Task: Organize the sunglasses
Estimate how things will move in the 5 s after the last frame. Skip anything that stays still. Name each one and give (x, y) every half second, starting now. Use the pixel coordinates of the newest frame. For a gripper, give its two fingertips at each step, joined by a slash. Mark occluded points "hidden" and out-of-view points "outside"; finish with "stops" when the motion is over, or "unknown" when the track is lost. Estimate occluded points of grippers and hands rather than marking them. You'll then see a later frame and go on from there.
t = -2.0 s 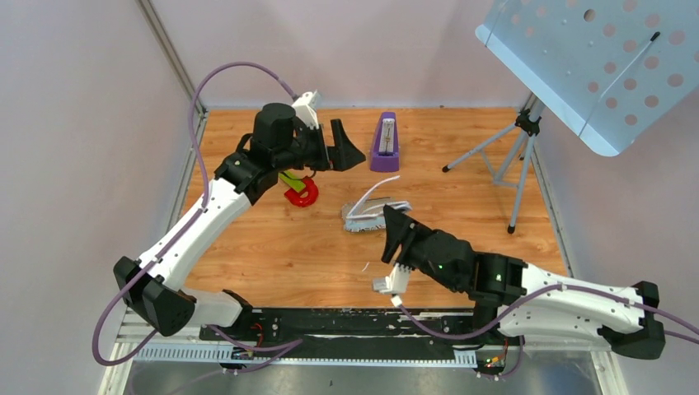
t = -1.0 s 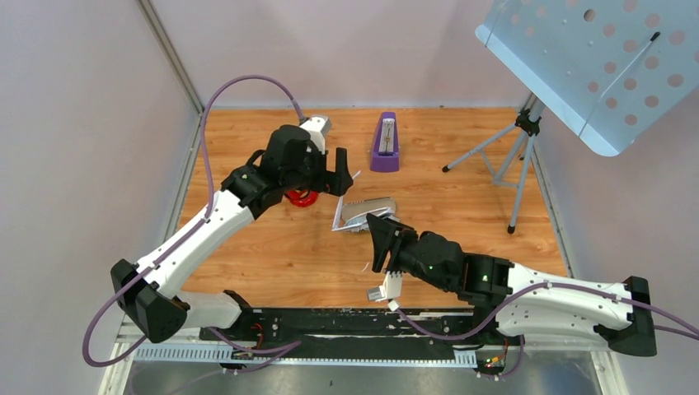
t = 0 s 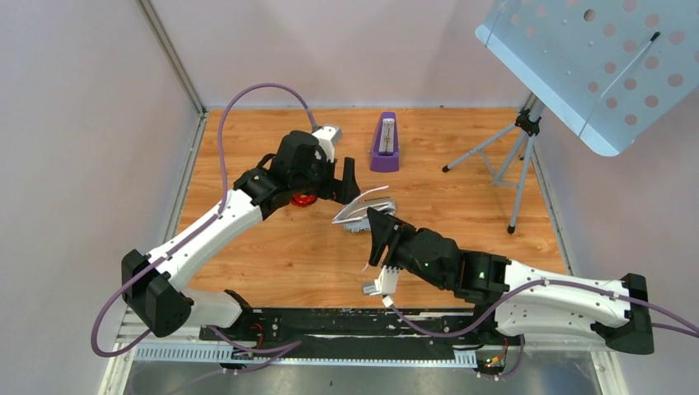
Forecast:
white sunglasses: (363, 210) (366, 208) (371, 206) (373, 206) (372, 206) (369, 207) (366, 208) (367, 212) (367, 217) (370, 225) (370, 231)
flag-print glasses case: (370, 216) (370, 216) (370, 216) (370, 216) (370, 216) (370, 216) (370, 216) (370, 216) (370, 216) (373, 223) (375, 230)
robot's left gripper: (331, 182)/(359, 191) (345, 185)/(370, 196) (304, 158)/(335, 159) (292, 167)/(322, 167) (296, 172)/(325, 172) (297, 174)/(327, 174) (292, 180)/(321, 178) (292, 181)/(321, 180) (295, 182)/(323, 181) (301, 185)/(328, 183) (327, 193)/(347, 195)
robot's right gripper: (378, 212)/(368, 209) (378, 209)/(368, 204) (393, 193)/(386, 180) (391, 205)/(389, 190) (385, 206)/(384, 195) (383, 213)/(383, 203) (380, 212)/(380, 203) (380, 214)/(380, 206) (380, 220)/(380, 212) (384, 231)/(384, 222) (384, 240)/(383, 228)

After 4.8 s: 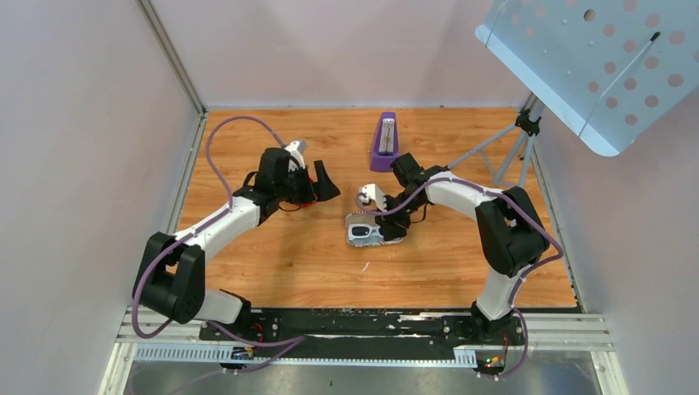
white sunglasses: (370, 231) (370, 231) (370, 233) (370, 234) (370, 238) (369, 240) (369, 241) (372, 244) (377, 251) (381, 259) (385, 268)
flag-print glasses case: (375, 229) (375, 230) (375, 232) (375, 234) (374, 237) (372, 239) (371, 240) (373, 245) (376, 253) (379, 261) (382, 268)
robot's left gripper: (316, 194)/(339, 191) (330, 198)/(346, 205) (345, 208)/(354, 214) (357, 216)/(362, 221) (359, 218)/(362, 220) (358, 217)/(359, 220) (358, 222)/(359, 224) (360, 223)/(361, 226) (361, 224)/(362, 227) (363, 244)/(364, 246) (365, 256)/(366, 258)
robot's right gripper: (385, 239)/(384, 227) (384, 240)/(383, 227) (384, 240)/(383, 227) (384, 241)/(383, 228) (384, 243)/(382, 230) (383, 248)/(380, 236) (383, 251)/(380, 239) (384, 253)/(380, 235) (394, 246)/(392, 229) (394, 239)/(392, 221) (399, 254)/(396, 245)

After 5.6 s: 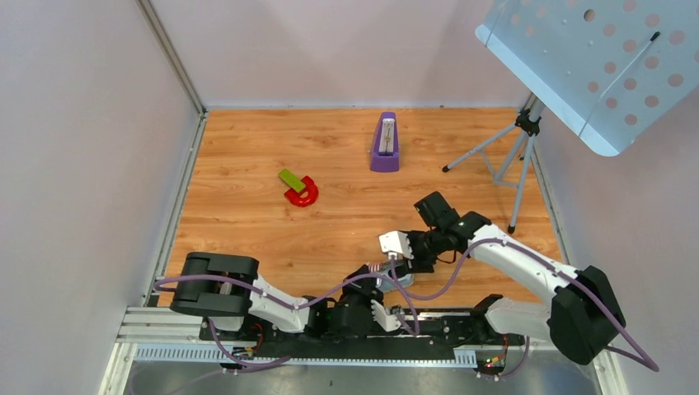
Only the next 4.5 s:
flag-print glasses case: (386, 276) (385, 276) (383, 276) (380, 285) (377, 291) (375, 294) (376, 294) (382, 278) (390, 258) (393, 249)
robot's left gripper: (368, 269)/(368, 270) (369, 272)/(369, 273) (370, 275)/(369, 277) (371, 279)/(369, 301) (346, 269)/(357, 302) (327, 254)/(349, 281) (306, 239)/(336, 260) (299, 235)/(329, 255) (305, 230)/(335, 246) (299, 180)/(331, 188)
robot's right gripper: (408, 271)/(402, 252) (417, 281)/(410, 255) (406, 288)/(399, 267) (405, 294)/(398, 277) (407, 292)/(397, 268) (404, 302)/(392, 269) (390, 304)/(385, 271) (388, 272)/(389, 250) (400, 253)/(406, 221) (421, 200)/(445, 176)

